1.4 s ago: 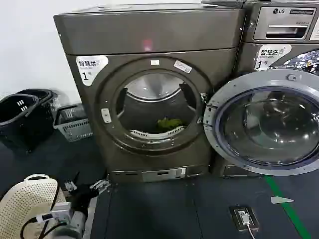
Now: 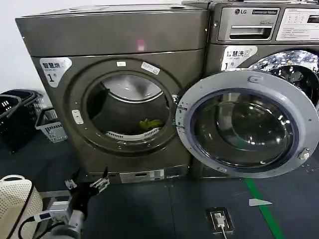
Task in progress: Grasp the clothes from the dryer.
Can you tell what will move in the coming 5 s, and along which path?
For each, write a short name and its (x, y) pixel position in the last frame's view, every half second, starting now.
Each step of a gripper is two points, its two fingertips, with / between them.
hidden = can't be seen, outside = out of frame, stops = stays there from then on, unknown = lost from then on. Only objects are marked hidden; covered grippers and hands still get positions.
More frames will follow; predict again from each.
yellow-green garment: (151, 124) (142, 124) (144, 125) (143, 129) (143, 134) (143, 140) (141, 144) stops
black two-finger gripper: (79, 169)/(107, 167) (80, 168)/(107, 167) (82, 166)/(109, 165) (83, 165)/(111, 164) (83, 164)/(111, 164) (84, 164)/(111, 165) (85, 161)/(112, 163) (96, 139)/(121, 142) (111, 119)/(131, 121) (119, 112)/(137, 114) (132, 122)/(140, 133)

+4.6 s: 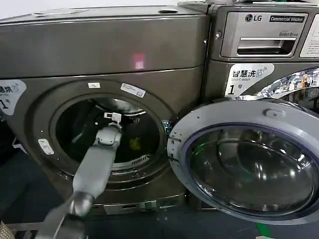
yellow-green garment: (140, 145) (140, 145) (140, 145) (140, 145) (140, 145) (140, 146) (139, 147) (143, 142) (145, 133) (138, 130) (132, 127)
black two-finger gripper: (120, 110)/(138, 113) (135, 124)/(141, 138) (139, 138)/(138, 151) (138, 143)/(135, 155) (140, 146)/(138, 155) (138, 150)/(137, 153) (139, 147)/(138, 150) (142, 135)/(142, 138) (139, 119)/(141, 120) (127, 108)/(129, 109) (119, 101)/(122, 101)

